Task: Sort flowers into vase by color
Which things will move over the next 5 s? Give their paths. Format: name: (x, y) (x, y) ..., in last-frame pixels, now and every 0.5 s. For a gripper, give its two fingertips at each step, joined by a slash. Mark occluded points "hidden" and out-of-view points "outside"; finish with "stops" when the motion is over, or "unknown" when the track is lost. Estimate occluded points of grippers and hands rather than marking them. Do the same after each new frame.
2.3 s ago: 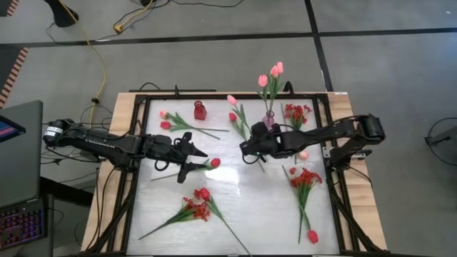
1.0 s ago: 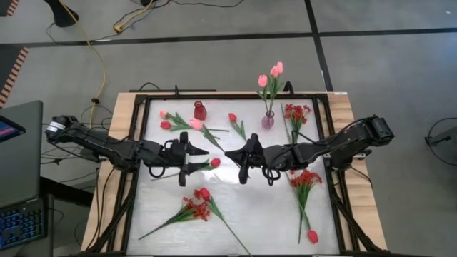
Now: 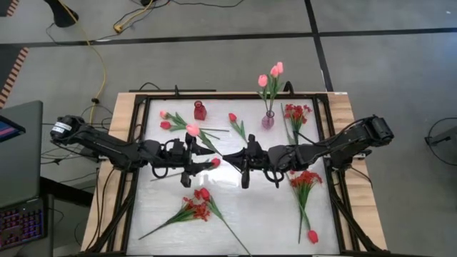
pink tulip: (211, 146) (211, 146) (211, 144) (211, 144) (210, 145) (209, 147) (210, 149) (212, 150) (214, 151) (215, 151) (230, 138)
robot's left gripper: (215, 152)/(215, 162) (216, 146)/(216, 156) (214, 142)/(213, 152) (218, 143)/(217, 153) (218, 144)/(218, 153) (218, 151)/(218, 151) (219, 154)/(219, 154) (219, 155)/(219, 155) (219, 156)/(219, 156) (219, 155)/(219, 155) (219, 154)/(219, 160)
robot's right gripper: (223, 157)/(223, 157) (222, 157)/(222, 156) (221, 154)/(221, 153) (221, 153)/(221, 153) (221, 154)/(221, 153) (220, 156)/(221, 154) (221, 165)/(221, 157) (223, 170)/(224, 158) (219, 166)/(220, 155) (219, 160)/(219, 158) (221, 153)/(221, 153)

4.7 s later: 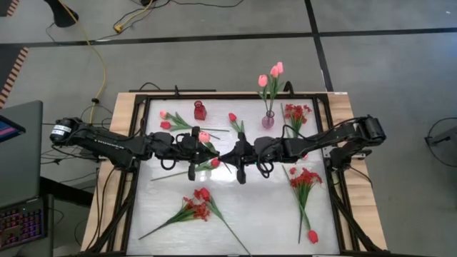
pink tulip: (215, 151) (240, 129) (265, 107) (275, 95) (278, 86) (275, 89) (273, 91) (272, 92) (271, 95) (270, 99) (270, 101)
robot's left gripper: (219, 154)/(219, 155) (216, 148)/(216, 159) (206, 140)/(207, 152) stops
robot's right gripper: (218, 159)/(218, 158) (226, 146)/(226, 145) (264, 116)/(264, 115) (276, 98)/(276, 98) (276, 95)/(276, 95) (272, 97)/(272, 97) (271, 99)/(272, 98) (271, 100)/(272, 99) (271, 100)/(272, 100) (268, 102)/(273, 99) (267, 107)/(275, 101)

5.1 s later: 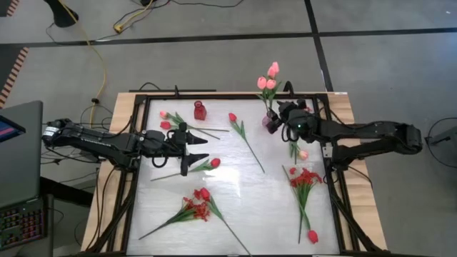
red tulip: (189, 128) (189, 128) (189, 128) (189, 128) (189, 128) (189, 128) (189, 128) (189, 128) (189, 128) (191, 133) (192, 138)
robot's left gripper: (208, 142)/(209, 154) (207, 148)/(207, 159) (200, 144)/(202, 154) (189, 120)/(192, 126) (196, 119)/(196, 127) (205, 127)/(203, 134) (210, 129)/(207, 136) (210, 132)/(208, 139) (207, 135)/(206, 138) (208, 135)/(208, 135) (207, 130)/(207, 130)
robot's right gripper: (269, 108)/(276, 102) (262, 128)/(268, 120) (260, 150)/(263, 141) (259, 152)/(262, 142) (255, 155)/(259, 146) (256, 164)/(259, 153) (256, 163)/(259, 153) (256, 161)/(259, 151) stops

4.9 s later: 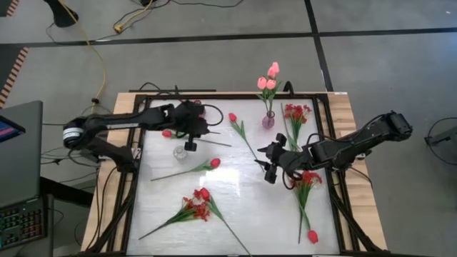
pale pink tulip: (184, 123) (185, 127) (185, 132) (189, 145) (198, 158) (201, 161) (207, 161) (218, 153) (228, 146) stops
robot's left gripper: (208, 132)/(208, 132) (201, 127)/(201, 127) (210, 143)/(210, 143) (205, 159)/(205, 159) (207, 169)/(207, 169) (212, 172)/(212, 172) (211, 174)/(211, 176) (207, 171)/(203, 183) (208, 167)/(207, 177) (214, 163)/(214, 169) (223, 169)/(222, 174)
robot's right gripper: (254, 160)/(258, 151) (250, 160)/(254, 151) (235, 167)/(239, 157) (214, 174)/(216, 162) (205, 174)/(207, 162) (205, 171)/(206, 163) (207, 166)/(207, 165) (219, 159)/(219, 159) stops

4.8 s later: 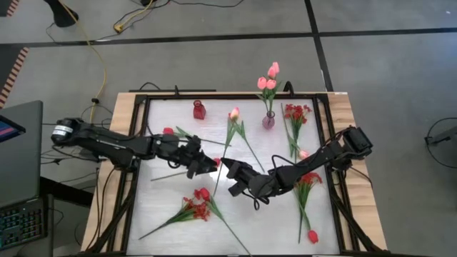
pale pink tulip: (227, 145) (227, 145) (227, 142) (227, 135) (215, 119) (214, 138) (217, 147) (224, 145) (224, 143) (233, 134) (254, 111)
robot's left gripper: (217, 165)/(217, 170) (224, 168)/(223, 173) (222, 173)/(222, 173) (223, 171)/(223, 171) (216, 151)/(216, 151) (215, 161)/(215, 161) (224, 159)/(224, 159) (228, 158)/(228, 158) (230, 156)/(230, 156) (229, 155)/(229, 157) (211, 138)/(212, 148)
robot's right gripper: (222, 159)/(222, 158) (222, 158)/(222, 158) (222, 159)/(222, 159) (222, 164)/(220, 163) (236, 162)/(238, 149) (232, 156)/(232, 141) (225, 164)/(223, 149) (223, 159)/(222, 144) (223, 155)/(222, 147) (224, 150)/(224, 149) (248, 123)/(249, 122)

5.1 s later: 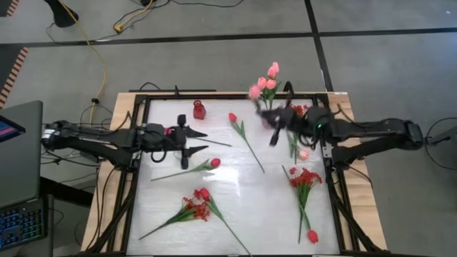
pale pink tulip: (258, 106) (279, 86) (286, 84) (285, 84) (280, 85) (276, 87) (273, 91) (271, 96) (269, 100) (267, 105) (266, 106)
robot's right gripper: (255, 113)/(256, 112) (275, 96)/(275, 95) (280, 95)/(280, 94) (279, 93)/(280, 93) (275, 96)/(276, 95) (273, 98)/(273, 98) (270, 100)/(271, 99) (270, 101)/(270, 101) (267, 105)/(268, 104) (267, 105)/(269, 104) (265, 109)/(272, 103)

